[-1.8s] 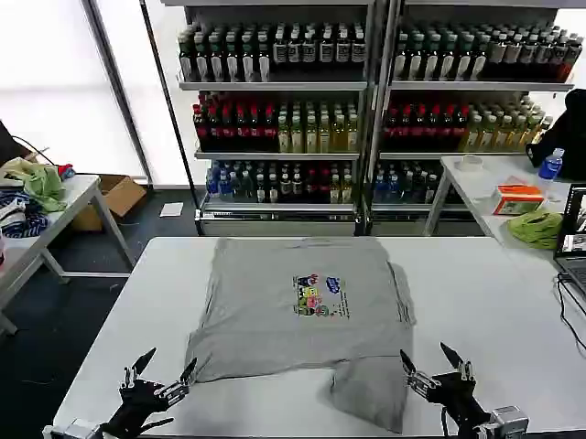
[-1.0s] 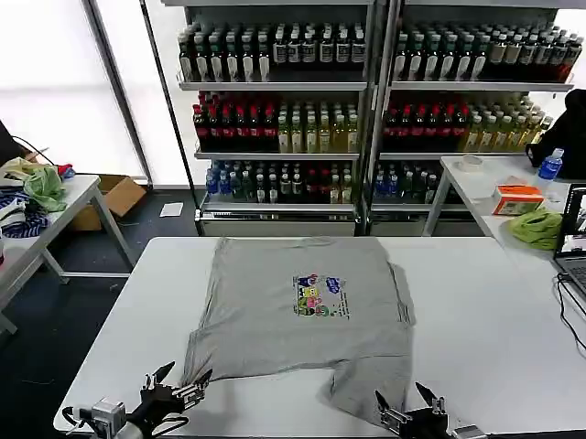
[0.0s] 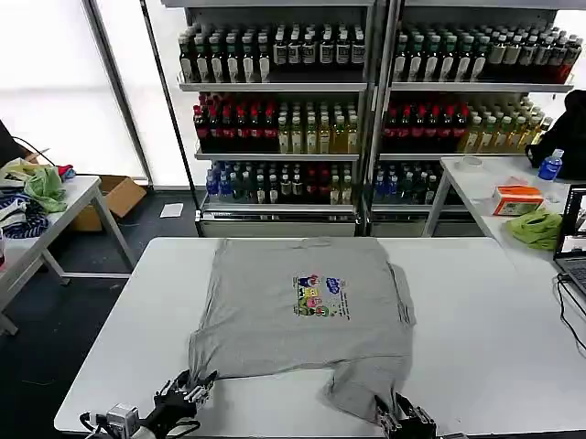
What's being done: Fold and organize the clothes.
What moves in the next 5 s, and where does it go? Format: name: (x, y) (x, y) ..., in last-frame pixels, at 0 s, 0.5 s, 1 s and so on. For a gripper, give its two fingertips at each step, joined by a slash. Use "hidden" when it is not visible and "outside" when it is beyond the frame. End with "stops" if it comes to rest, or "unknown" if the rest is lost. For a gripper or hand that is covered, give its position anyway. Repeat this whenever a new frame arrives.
gray printed shirt: (306, 316) (306, 316) (305, 321) (304, 321) (304, 321) (303, 309) (302, 297) stops
robot's left gripper: (205, 375)/(206, 376) (204, 372)/(205, 372) (201, 381)/(202, 381) (194, 388)/(194, 389) (194, 356)/(194, 356) (201, 317)/(201, 317) (195, 291)/(223, 293) (186, 291)/(213, 292) (182, 310)/(210, 312) (192, 328)/(220, 329) (209, 332)/(210, 332)
robot's right gripper: (386, 399)/(386, 399) (383, 400)/(383, 400) (393, 416)/(393, 416) (387, 426)/(387, 426) (388, 366)/(388, 366) (393, 320)/(393, 320) (364, 296)/(394, 294) (361, 285)/(390, 282) (378, 306)/(409, 303) (396, 324)/(397, 324) (399, 336)/(399, 336)

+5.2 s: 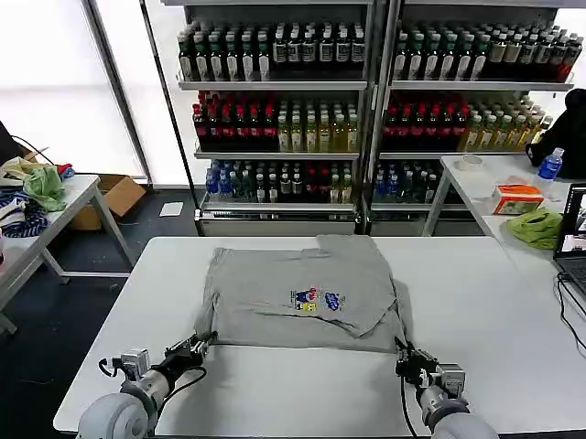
gray printed shirt: (303, 297) (304, 307) (301, 325) (298, 335) stops
robot's left gripper: (210, 331)/(210, 331) (206, 339)/(207, 339) (192, 364)/(192, 364) (160, 385)/(192, 383) (126, 368)/(159, 368) (143, 317)/(171, 323) (179, 291)/(203, 297) (200, 279)/(221, 284) (198, 277)/(219, 282) (214, 286)/(214, 286) (213, 284)/(213, 284)
robot's right gripper: (399, 338)/(399, 338) (402, 347)/(402, 347) (405, 371)/(405, 371) (390, 380)/(424, 374) (399, 340)/(431, 333) (389, 281)/(415, 273) (372, 264)/(395, 258) (351, 266)/(373, 260) (342, 269)/(363, 264) (349, 267)/(349, 267) (347, 266)/(347, 266)

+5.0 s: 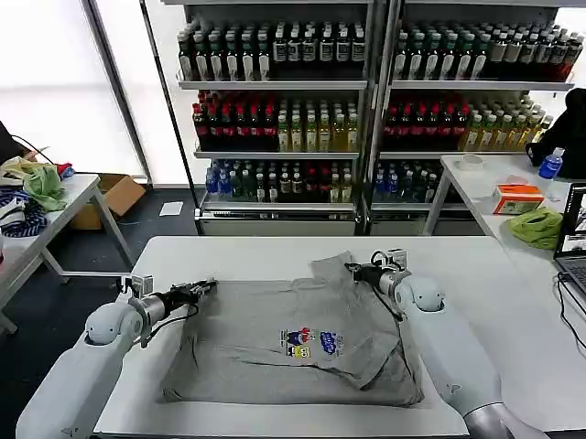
gray printed shirt: (295, 338) (295, 337) (295, 334) (294, 333) (294, 349) (296, 361) stops
robot's left gripper: (213, 284)/(213, 284) (210, 280)/(210, 280) (207, 267)/(207, 267) (200, 268)/(201, 268) (197, 288)/(197, 288) (187, 320)/(213, 330) (171, 339)/(200, 351) (152, 343)/(184, 347) (175, 350)/(207, 349) (197, 353)/(197, 353) (201, 351)/(202, 351)
robot's right gripper: (347, 266)/(347, 266) (350, 259)/(350, 259) (361, 252)/(361, 252) (381, 258)/(381, 258) (383, 297)/(383, 297) (385, 338)/(388, 337) (391, 332)/(419, 325) (413, 294)/(445, 287) (420, 303)/(454, 295) stops

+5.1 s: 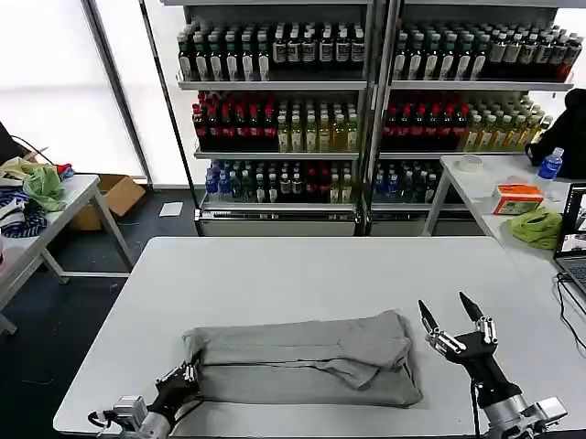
gray printed shirt: (299, 361) (233, 356) (186, 352) (211, 350) (233, 354) (234, 355) stops
robot's left gripper: (200, 350)/(200, 350) (150, 338)/(150, 338) (76, 313)/(76, 313) (157, 293)/(157, 293) (231, 311)/(231, 311) (249, 316)/(279, 320) (257, 321)/(287, 326) (210, 315)/(240, 319) (178, 339)/(209, 341) (191, 345)/(192, 345) (199, 347)/(199, 347)

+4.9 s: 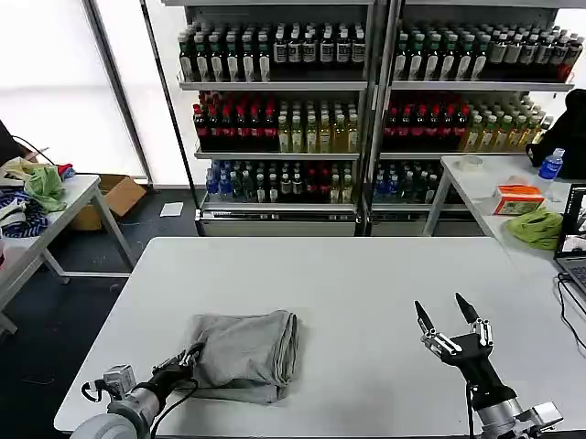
gray printed shirt: (238, 357) (198, 350) (143, 334) (147, 319) (242, 316) (277, 324) (279, 326) (279, 326) (285, 325) (323, 321) (340, 320)
robot's left gripper: (198, 348)/(199, 348) (180, 340)/(181, 340) (63, 304)/(63, 304) (118, 296)/(118, 296) (268, 299)/(295, 295) (310, 281)/(338, 278) (227, 242)/(254, 237) (201, 234)/(226, 225) (190, 235)/(213, 224) stops
robot's right gripper: (419, 300)/(453, 294) (420, 296)/(455, 290) (422, 290)/(456, 285) (440, 289)/(473, 286) (444, 299)/(477, 298) (407, 300)/(436, 298) (333, 312)/(358, 313) (324, 320)/(324, 320) (319, 322)/(319, 322) (350, 313)/(350, 313) (384, 300)/(412, 295)

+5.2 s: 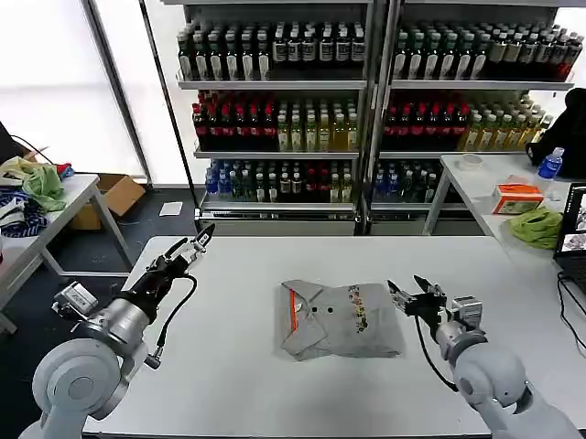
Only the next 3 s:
robot's left gripper: (187, 237)/(209, 225) (188, 244)/(210, 233) (193, 252)/(216, 241) (191, 255)/(215, 246) (161, 274)/(193, 269) (147, 292)/(187, 296) (145, 299)/(187, 308)
robot's right gripper: (391, 285)/(420, 280) (347, 300)/(375, 291) (346, 316)/(373, 307) (349, 287)/(381, 278) (395, 282)/(430, 275) (416, 295)/(451, 289) (416, 301)/(450, 295)

